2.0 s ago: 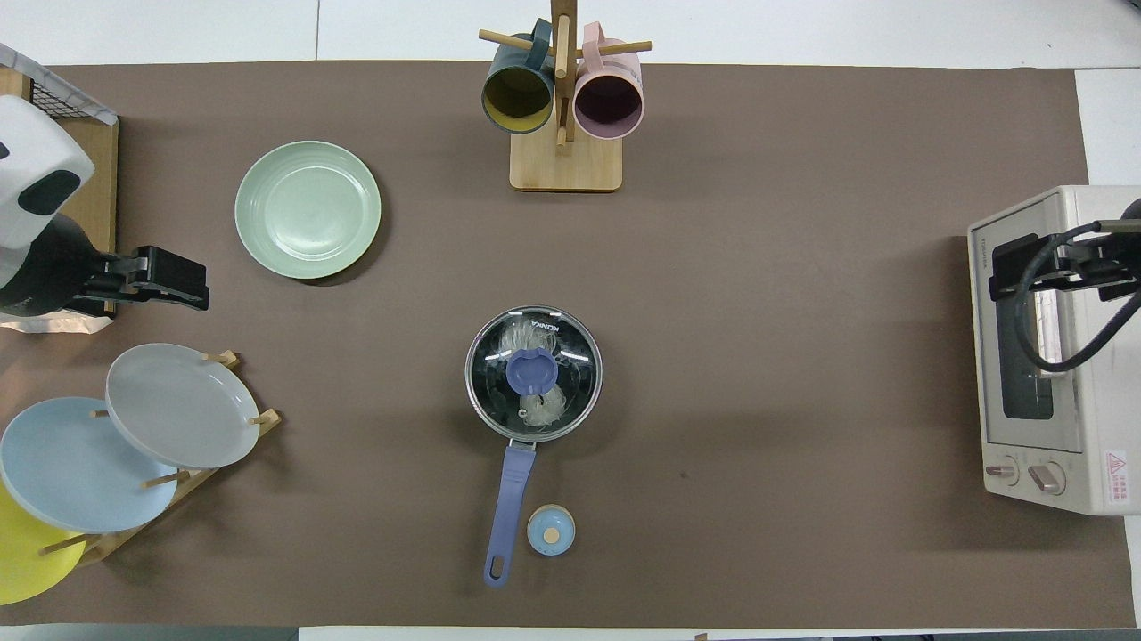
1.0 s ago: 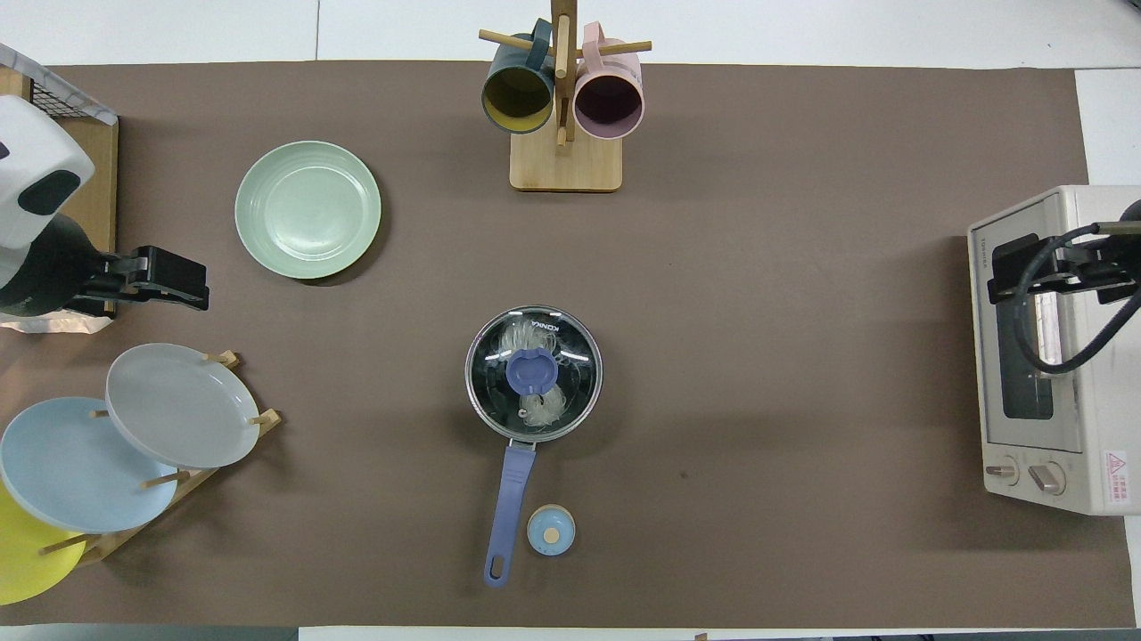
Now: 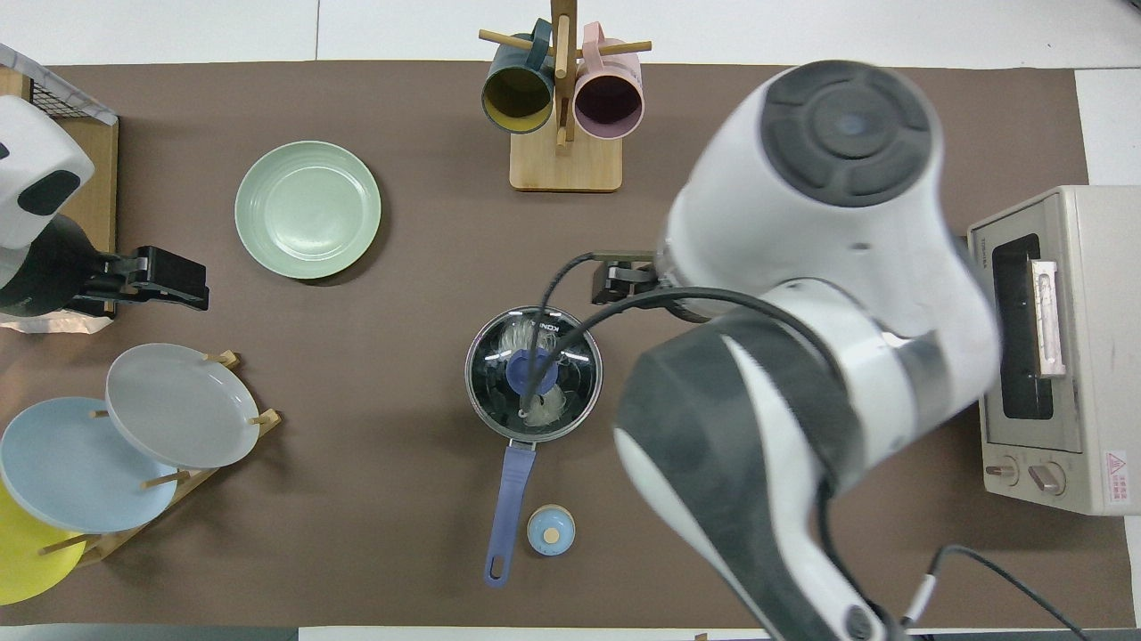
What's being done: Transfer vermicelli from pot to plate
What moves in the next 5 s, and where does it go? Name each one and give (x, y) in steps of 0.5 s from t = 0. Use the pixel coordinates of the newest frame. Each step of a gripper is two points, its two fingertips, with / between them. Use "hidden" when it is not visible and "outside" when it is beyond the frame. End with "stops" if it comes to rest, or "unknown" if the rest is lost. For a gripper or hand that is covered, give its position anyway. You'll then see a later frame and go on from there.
glass lid with blue knob: (533, 372) hidden (533, 372) (533, 372) (533, 372) (533, 372) hidden (638, 294) (761, 278) (816, 278) (842, 300)
robot's right gripper: (711, 308)/(621, 301) (568, 350)/(488, 341) (558, 383)/(485, 381) (561, 377)/(489, 375) (557, 375)/(501, 375) (556, 375)/(507, 375) (580, 348)/(528, 349) (662, 295)/(608, 300) (793, 263)/(741, 272) (868, 265)/(820, 277) (878, 292)/(834, 303)

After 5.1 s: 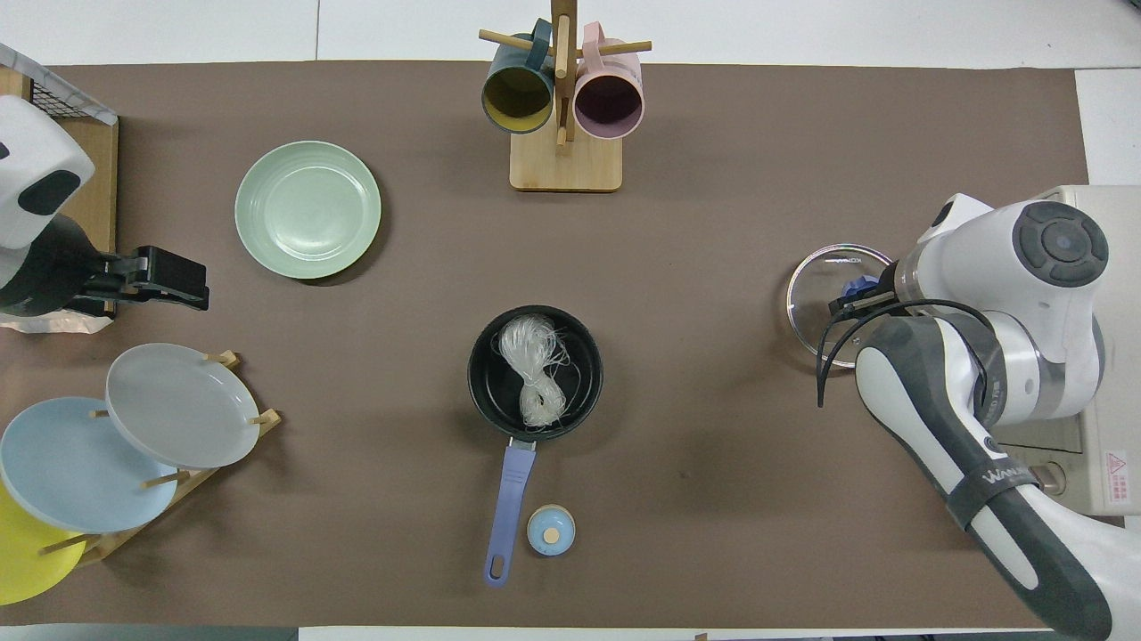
white vermicelli bundle: (533, 369) (533, 369) (533, 369) (533, 369) (533, 369) (533, 369) (536, 369) (524, 355) (455, 314) (306, 231) (302, 215)
robot's left gripper: (196, 296)/(96, 303) (200, 290)/(101, 296) (385, 301)/(295, 298) (544, 358)/(472, 353) (570, 375)/(502, 373) (568, 372)/(503, 372) (560, 367)/(516, 367) (530, 348)/(520, 348) (448, 296)/(437, 298) (272, 209)/(261, 211) (288, 204)/(279, 205)
robot's right gripper: (883, 297)/(839, 309) (878, 315)/(832, 327) (909, 293)/(842, 310) (1049, 271)/(955, 290) (1083, 300)/(981, 317) (1103, 299)/(1001, 310) (1123, 300)/(1019, 309) (1120, 300)/(1016, 309) (1113, 297)/(1010, 306) stops

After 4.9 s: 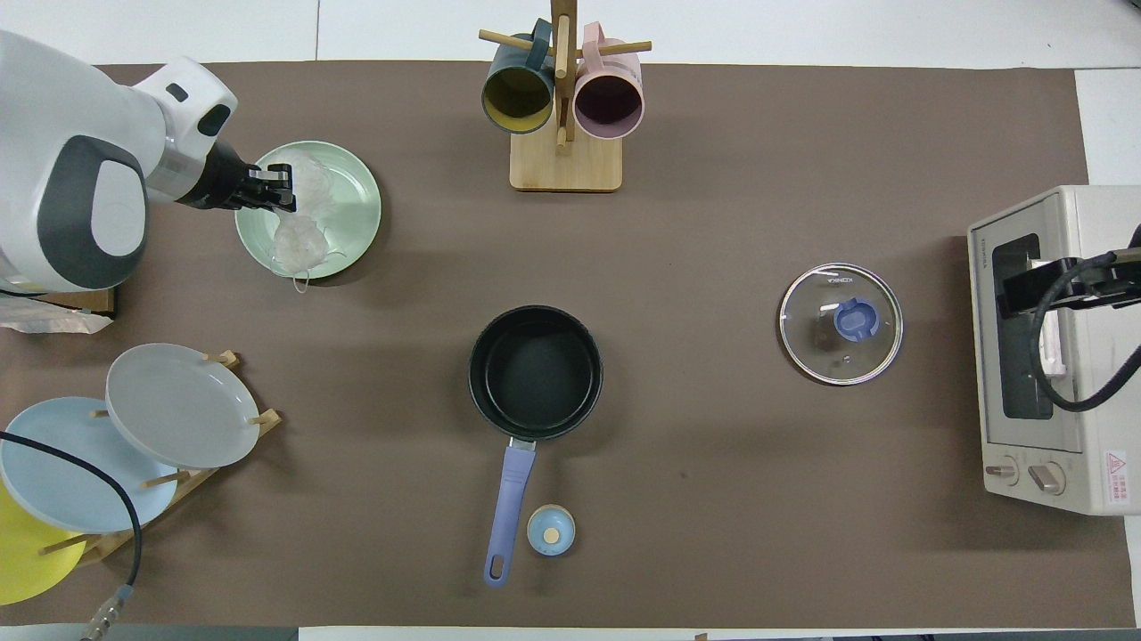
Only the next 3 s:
robot's left gripper: (286, 199)/(277, 201) (288, 198)/(279, 198) (301, 199)/(267, 197) (253, 209)/(175, 207) (196, 282)/(103, 281) (195, 312)/(100, 313) (199, 308)/(102, 309)

